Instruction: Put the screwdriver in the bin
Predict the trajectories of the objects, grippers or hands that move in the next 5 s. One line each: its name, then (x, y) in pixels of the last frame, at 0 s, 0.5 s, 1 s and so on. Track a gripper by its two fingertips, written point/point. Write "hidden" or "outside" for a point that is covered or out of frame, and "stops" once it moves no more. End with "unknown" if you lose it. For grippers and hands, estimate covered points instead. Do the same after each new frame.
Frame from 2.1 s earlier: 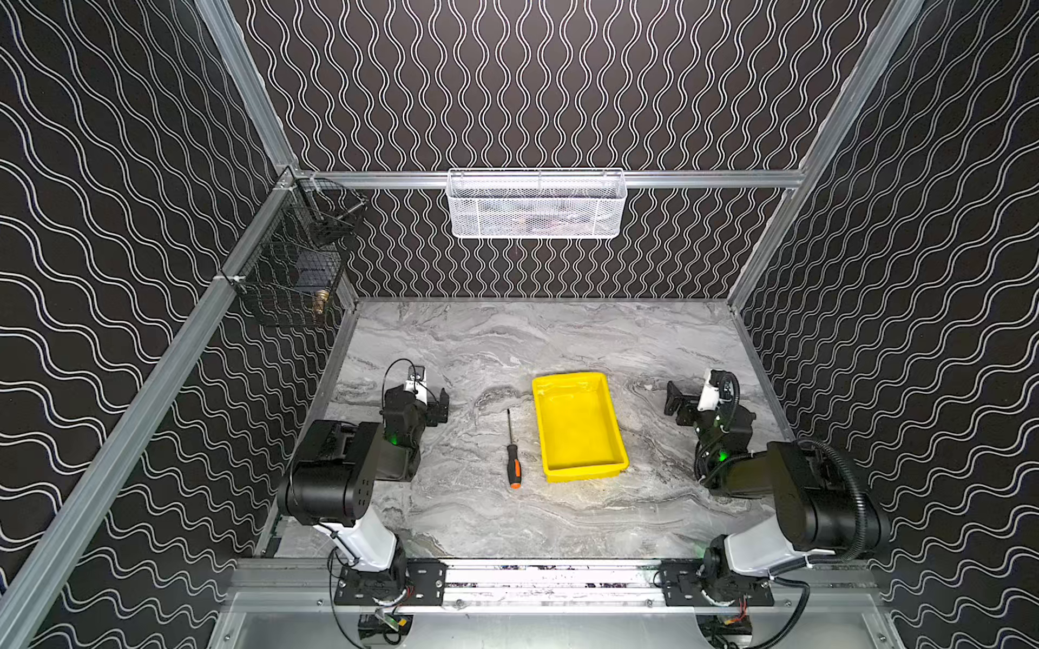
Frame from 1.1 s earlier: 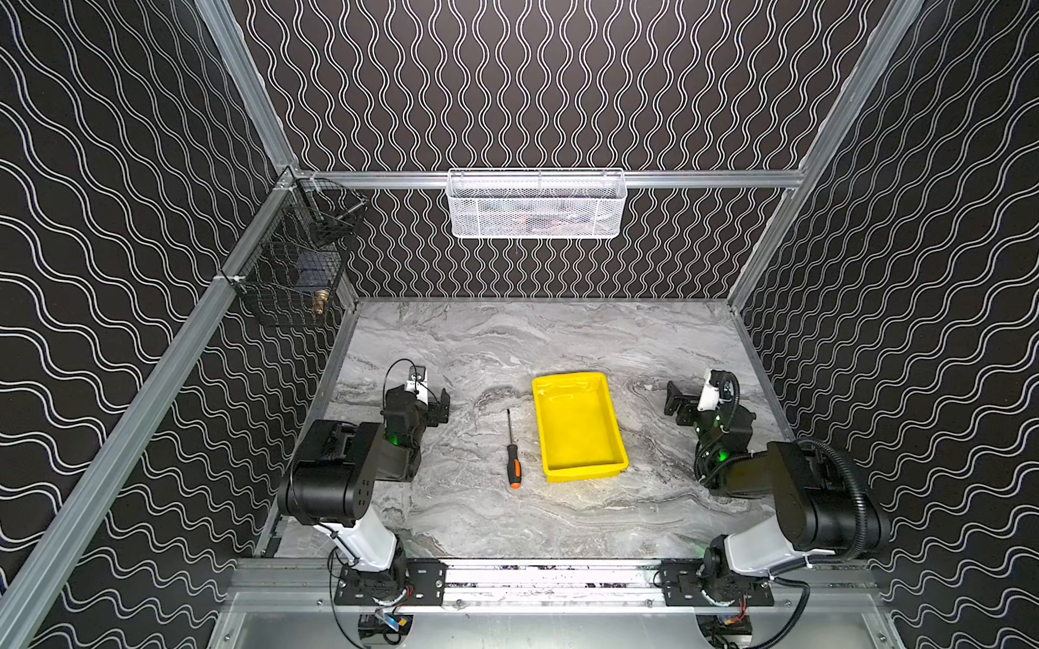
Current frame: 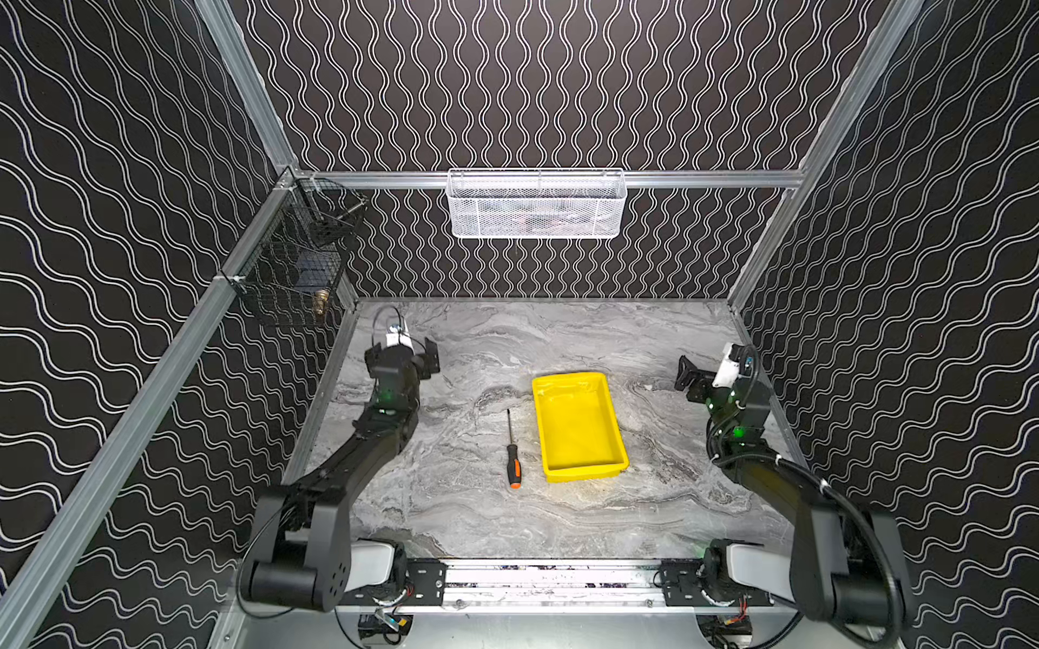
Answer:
screwdriver with black and orange handle: (513, 453) (513, 453) (513, 453) (513, 453) (513, 453) (513, 453) (511, 445) (510, 435) hidden (571, 407) (575, 416)
left gripper: (377, 344)/(430, 339) (392, 338)/(439, 335) (457, 423)/(503, 422) (483, 462)/(529, 458) (492, 470)/(529, 468) (502, 469)/(521, 469) (501, 460)/(517, 461) (509, 432)/(525, 434) (535, 410)/(551, 412) (559, 420)/(576, 423) (563, 427)/(580, 430)
right gripper: (682, 357)/(724, 357) (688, 313)/(730, 319) (670, 350)/(707, 351) (663, 365)/(698, 365) (661, 367)/(696, 367) stops

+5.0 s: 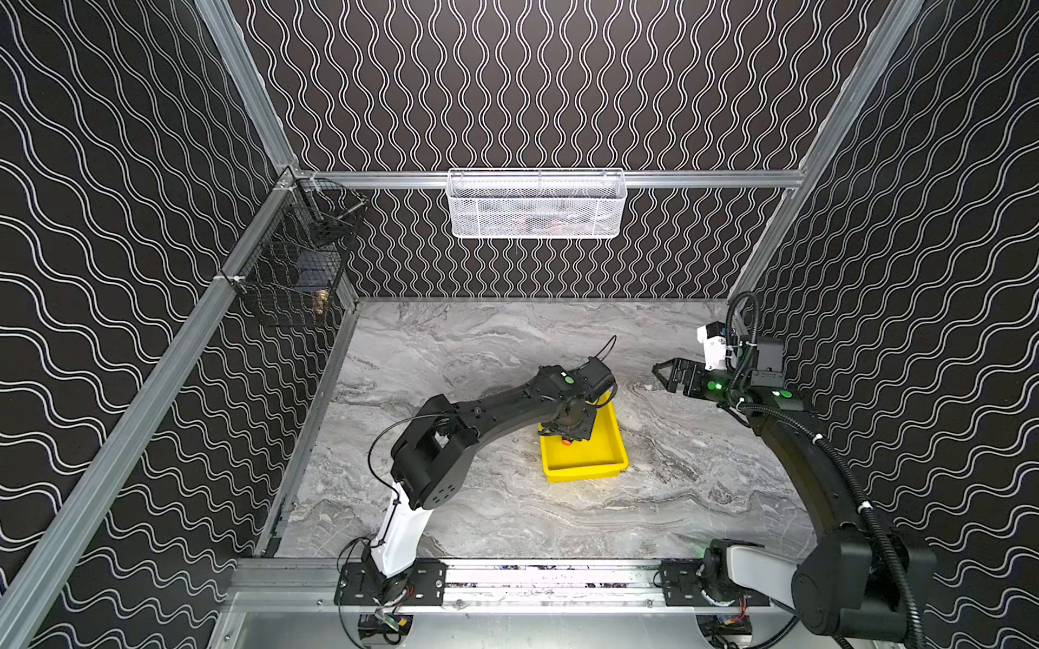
left gripper: (563, 427)/(580, 430) (565, 430)/(581, 433) (558, 436)/(575, 440) (567, 445)/(583, 449) (564, 445)/(586, 451) (560, 428)/(594, 437) (543, 390)/(582, 397) (455, 350)/(501, 352) (392, 370)/(447, 368) (388, 391)/(439, 390) (391, 391)/(438, 390)
right gripper: (653, 367)/(688, 367) (653, 367)/(688, 367) (651, 368)/(687, 368) (653, 368)/(688, 368) (651, 370)/(687, 368) (652, 367)/(688, 367) (659, 352)/(696, 353) (689, 328)/(730, 334) (698, 364)/(740, 367) (683, 389)/(724, 390) (681, 379)/(721, 380)

